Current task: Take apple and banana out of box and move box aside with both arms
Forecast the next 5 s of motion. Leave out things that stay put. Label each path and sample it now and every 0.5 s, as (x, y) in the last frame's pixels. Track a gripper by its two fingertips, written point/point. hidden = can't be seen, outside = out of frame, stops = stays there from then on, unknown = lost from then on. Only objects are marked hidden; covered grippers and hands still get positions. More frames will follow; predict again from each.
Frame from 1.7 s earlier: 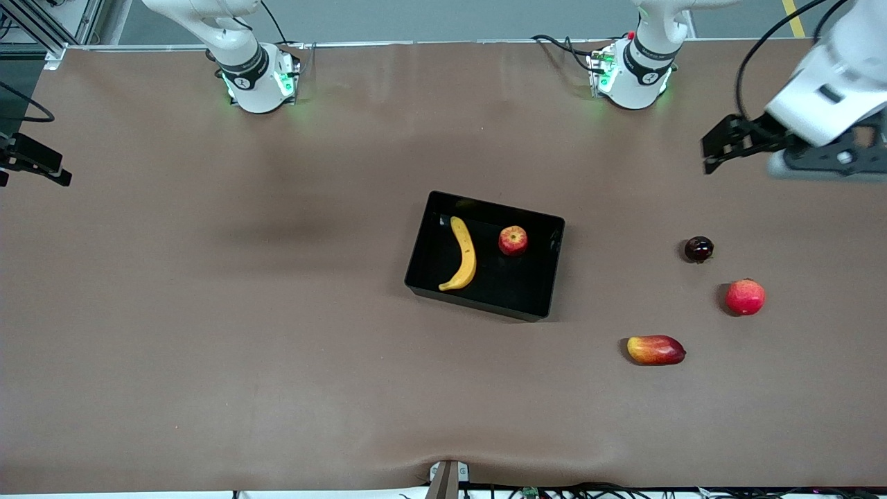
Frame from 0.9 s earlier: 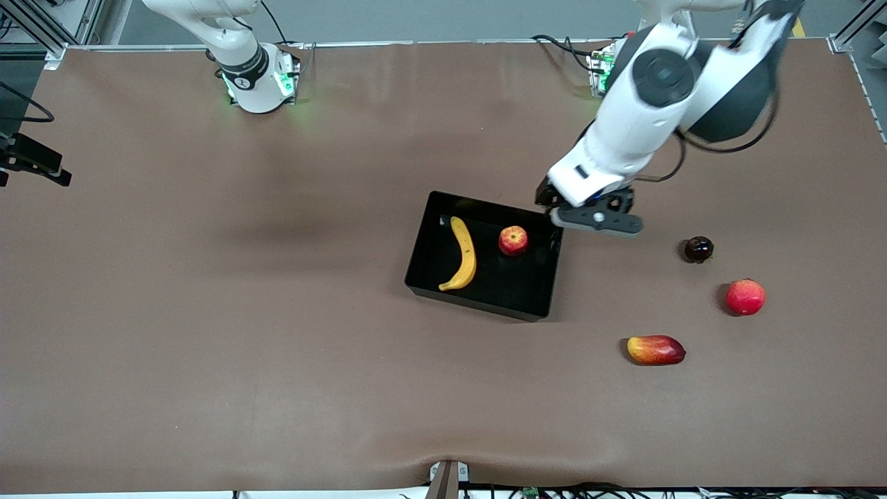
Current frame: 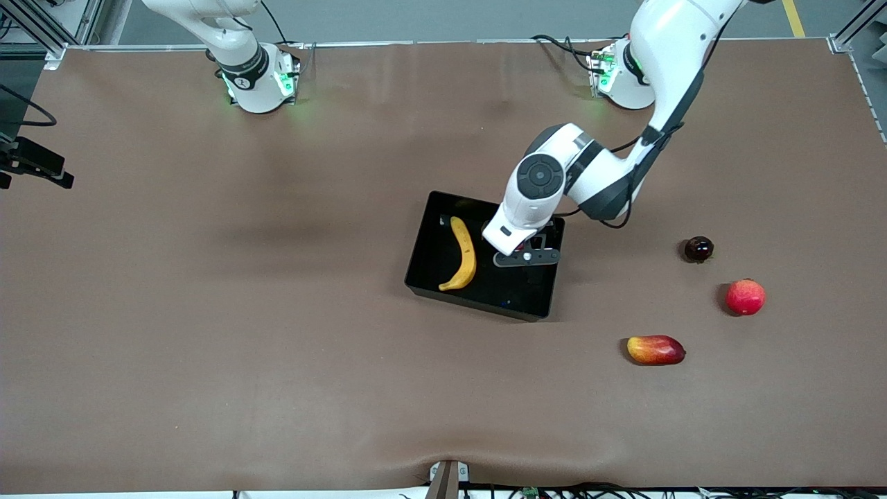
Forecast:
red-yellow apple: hidden hidden hidden (521, 252) hidden (682, 299) (677, 300) stops
robot's left gripper: (495, 240)/(533, 238) (494, 247)/(531, 245) (496, 247)/(521, 245) (506, 258)/(531, 256) (577, 289)/(607, 286) (674, 313)/(702, 307) (674, 313)/(698, 307) (661, 314)/(695, 306) (648, 308)/(691, 302) (572, 282)/(616, 279) (484, 249)/(526, 247)

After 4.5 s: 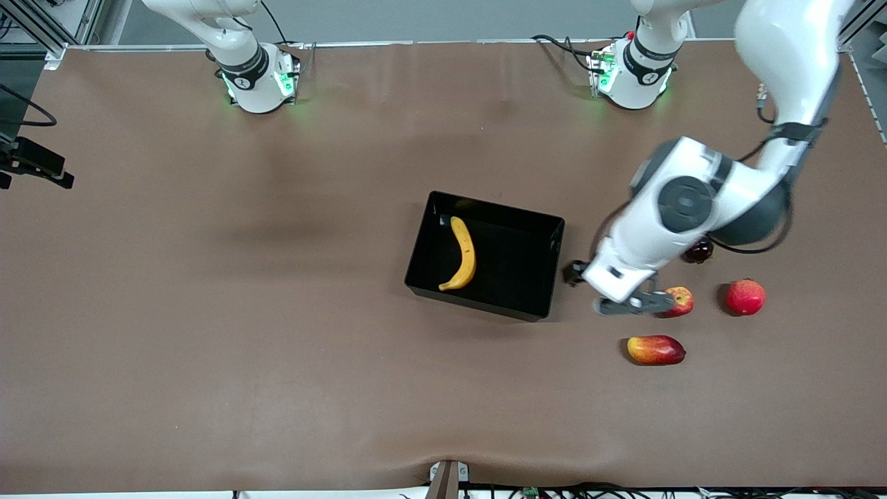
yellow banana: (462, 255) (462, 255) (462, 255) (458, 254) (445, 251) (450, 258) (468, 263) (546, 294) (663, 327) (723, 350) (715, 351)
robot's left gripper: (572, 282)/(616, 279) (484, 249)/(526, 247) (451, 251)/(489, 254) (436, 253)/(471, 259) (441, 260)/(461, 263) (456, 270)/(459, 270) (477, 268)/(477, 268) (557, 298)/(557, 298) (684, 332)/(684, 332) (731, 364)/(731, 364) (714, 361)/(714, 361)
robot's right gripper: (11, 183)/(70, 183) (12, 183)/(70, 183) (13, 184)/(71, 184) (14, 185)/(72, 185) (14, 185)/(72, 185) (26, 194)/(82, 194) (45, 208)/(97, 208) (59, 242)/(109, 244) (87, 260)/(129, 264) (165, 259)/(205, 263) (293, 249)/(331, 258)

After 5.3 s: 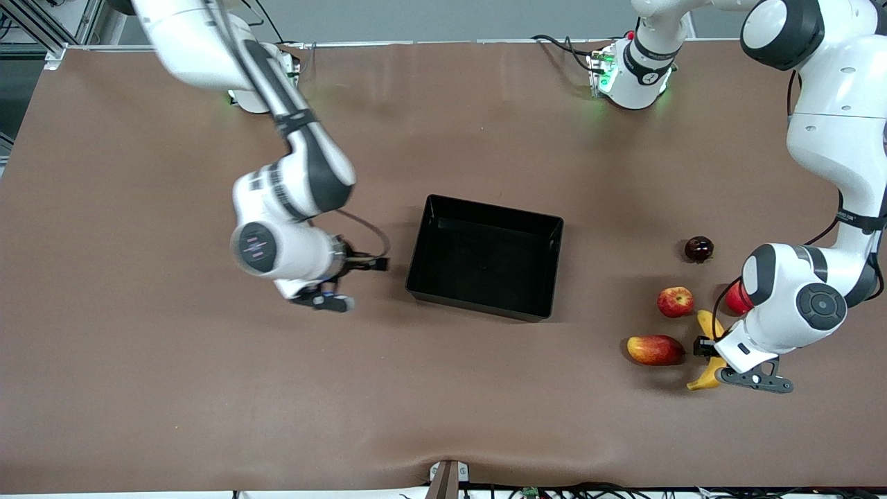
black box: (485, 258) (485, 258) (485, 258) (485, 258) (485, 258) (480, 258) (444, 260) (385, 263) (274, 249) (244, 245) (213, 240)
robot's left gripper: (707, 358)/(718, 360) (693, 349)/(731, 354) (746, 339)/(796, 344) (795, 265)/(858, 267) (820, 220)/outside (800, 176)/(869, 175) (776, 173)/(841, 170) (774, 178)/(837, 174) (773, 178)/(837, 174) (766, 177)/(830, 174) (755, 175)/(817, 174)
robot's right gripper: (346, 257)/(383, 263) (343, 246)/(382, 248) (277, 260)/(319, 262) (346, 252)/(384, 260) (391, 262)/(426, 271) (400, 267)/(410, 269) (381, 270)/(384, 271) (302, 269)/(304, 270) (194, 261)/(197, 261) (119, 255)/(121, 255) (126, 258)/(127, 258)

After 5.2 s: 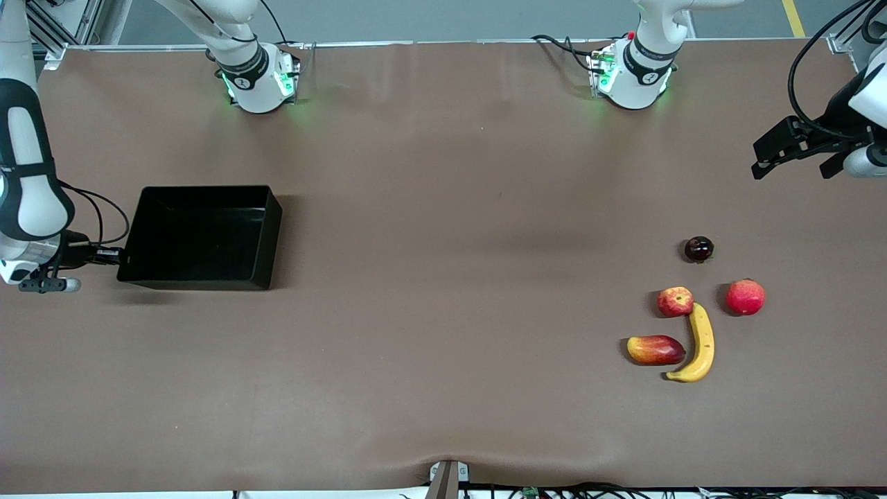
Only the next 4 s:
robot's right gripper: (131, 260)/(133, 260) (130, 261)/(140, 262) (112, 259)/(143, 257) (79, 275)/(117, 267) (22, 308)/(74, 294) (28, 267)/(78, 249) outside/(48, 231) (14, 216)/(74, 204) (43, 197)/(99, 187)

